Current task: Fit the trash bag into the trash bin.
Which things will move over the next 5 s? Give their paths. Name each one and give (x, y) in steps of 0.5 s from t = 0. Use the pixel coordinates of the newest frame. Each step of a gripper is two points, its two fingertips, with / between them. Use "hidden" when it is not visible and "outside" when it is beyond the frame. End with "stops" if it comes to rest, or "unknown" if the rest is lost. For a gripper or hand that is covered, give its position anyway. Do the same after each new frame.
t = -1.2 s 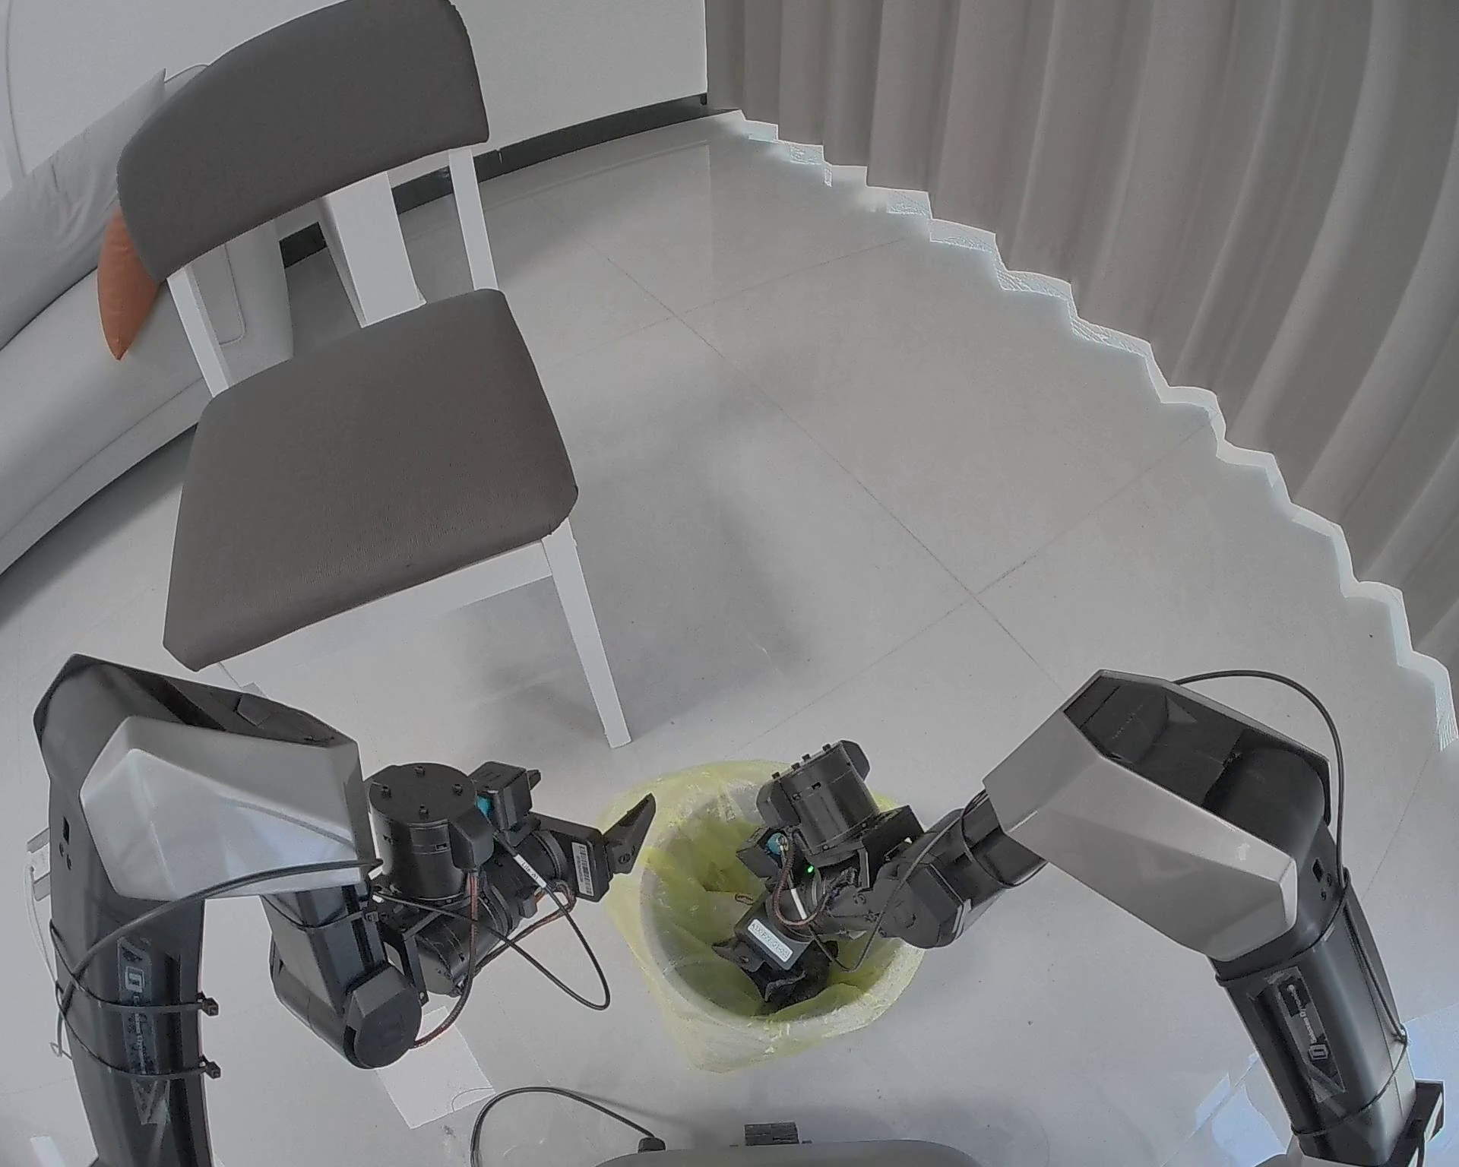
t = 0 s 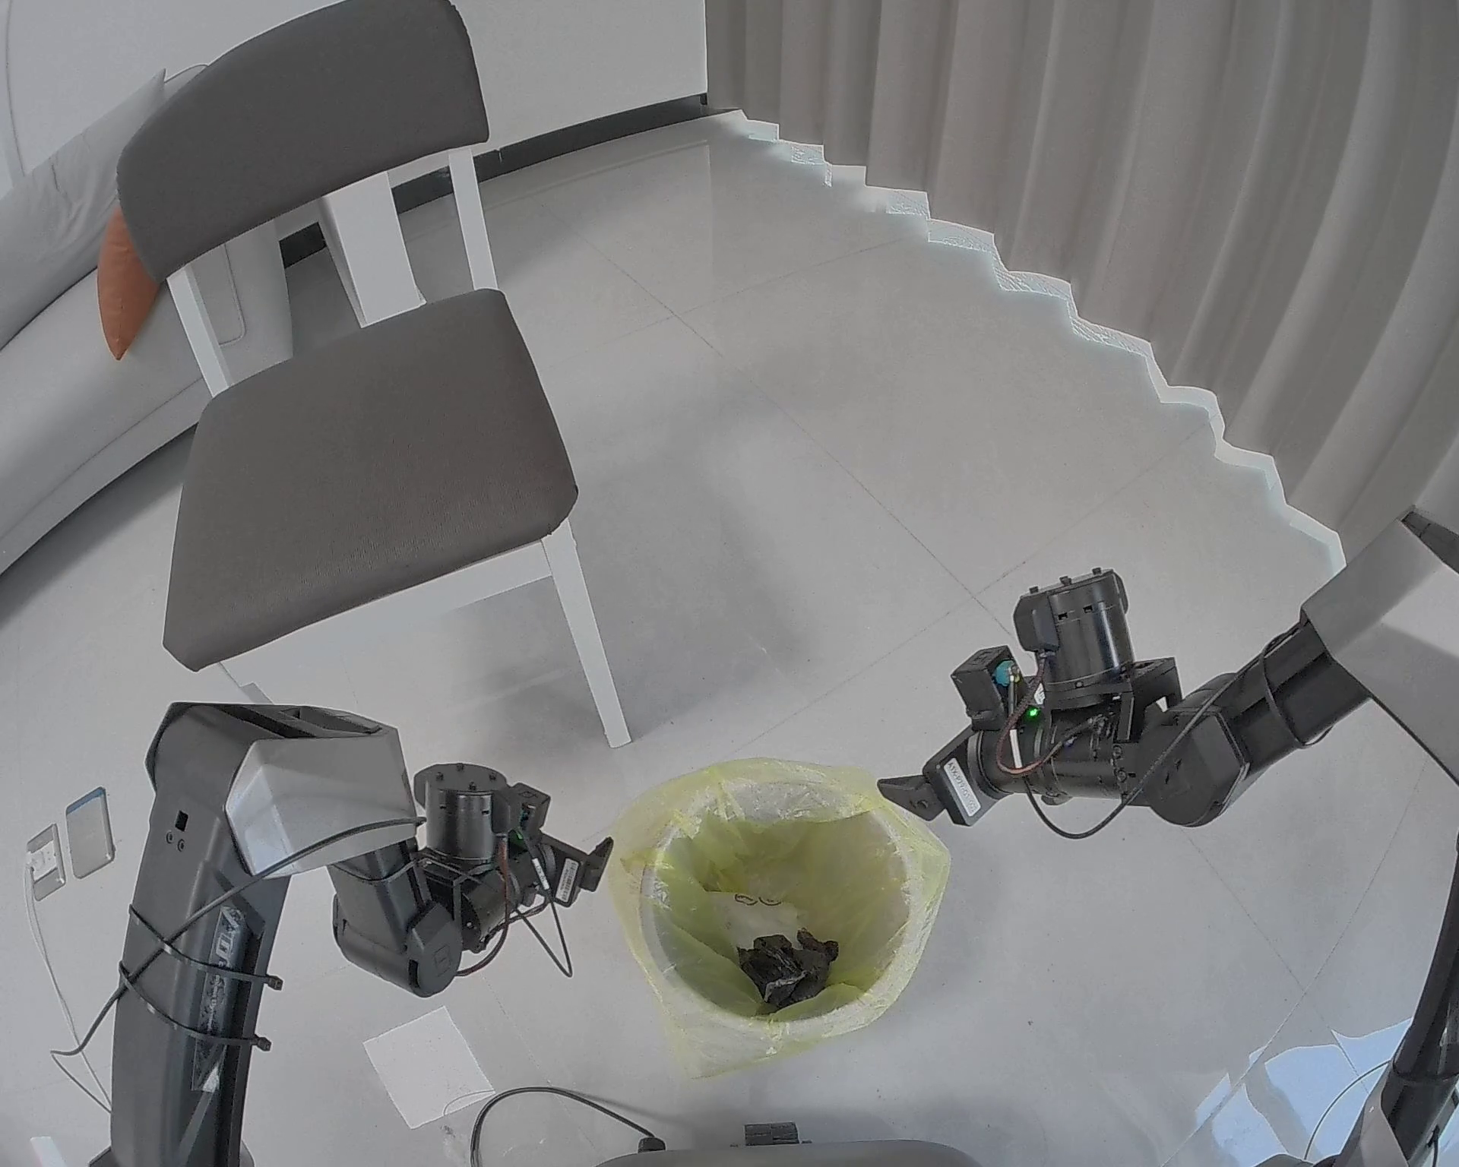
robot's left gripper: (521, 803)/(608, 846) (522, 787)/(611, 829) (480, 763)/(575, 800) (476, 761)/(573, 795) (504, 784)/(599, 818) (428, 767)/(532, 813) (228, 721)/(328, 759) (123, 848)/(217, 904) (1, 917)/(81, 987) (32, 946)/(130, 997) (71, 979)/(174, 1030)
robot's right gripper: (884, 780)/(969, 712) (933, 822)/(1009, 754) (936, 848)/(1003, 781) (912, 849)/(976, 784) (999, 793)/(1073, 732) (1140, 695)/(1232, 651) (1341, 685)/(1419, 654) (1430, 793)/outside (1430, 913)/outside (1434, 907)/outside (1405, 938)/outside

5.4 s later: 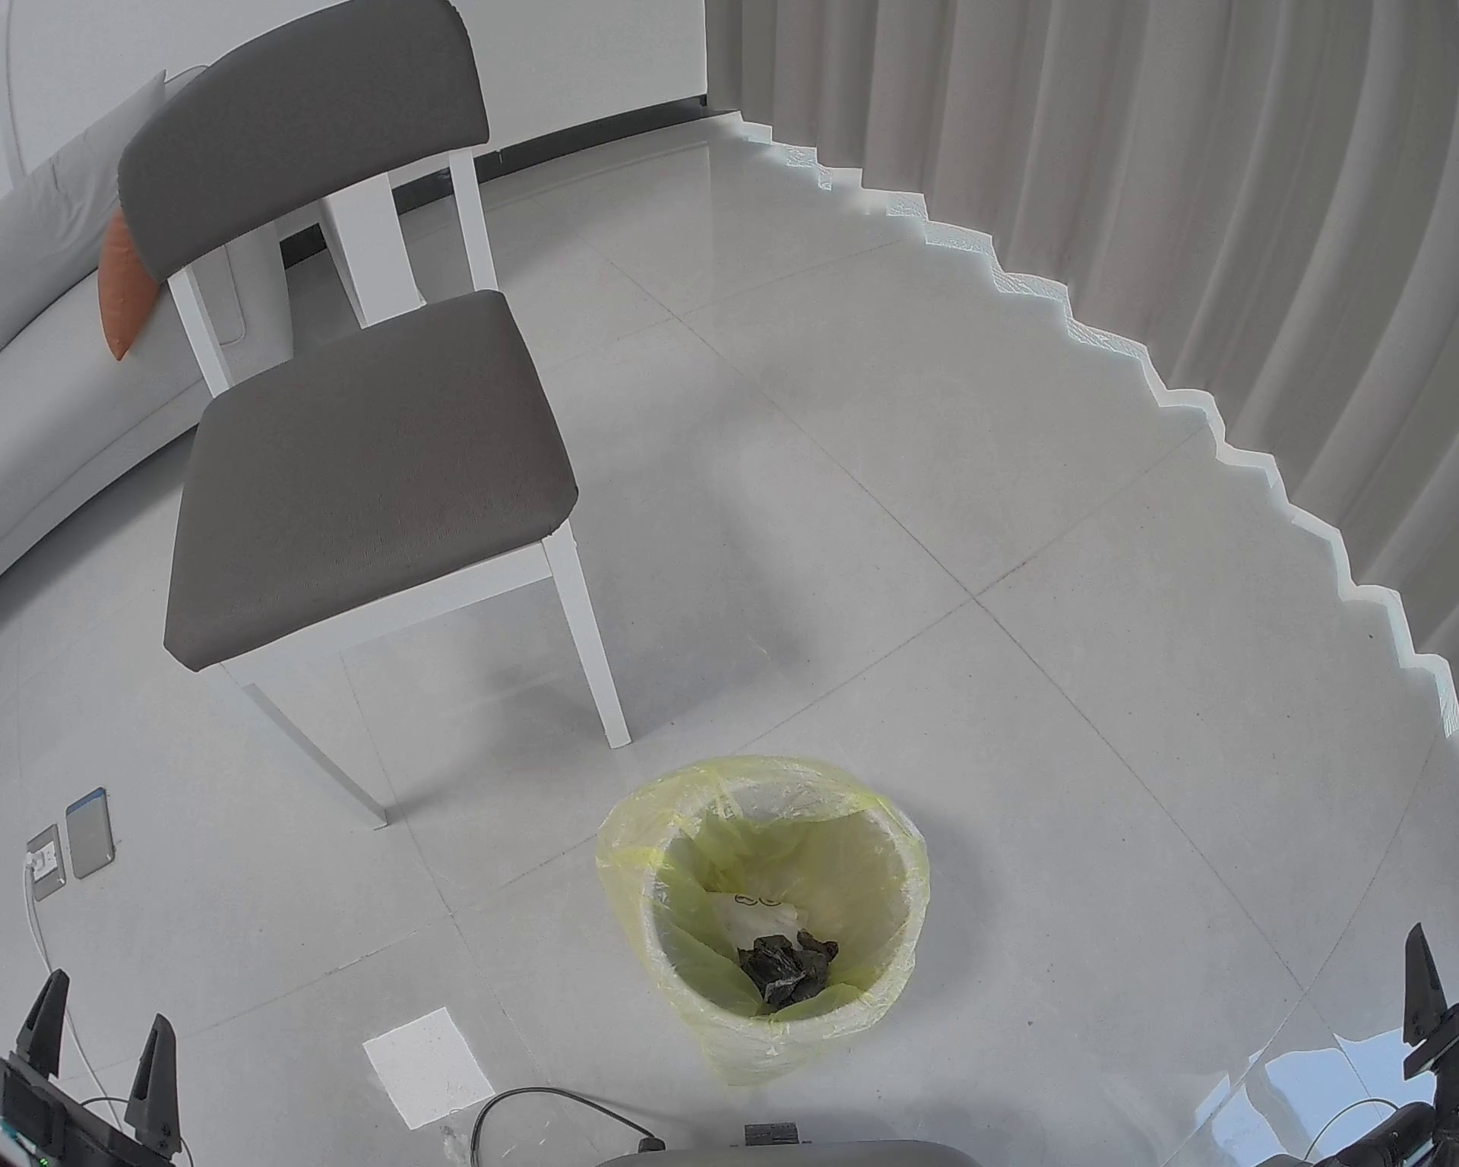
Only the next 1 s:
robot's right gripper: (1421, 925)/outside (1375, 977)/(1451, 925) (1380, 973)/(1454, 924)

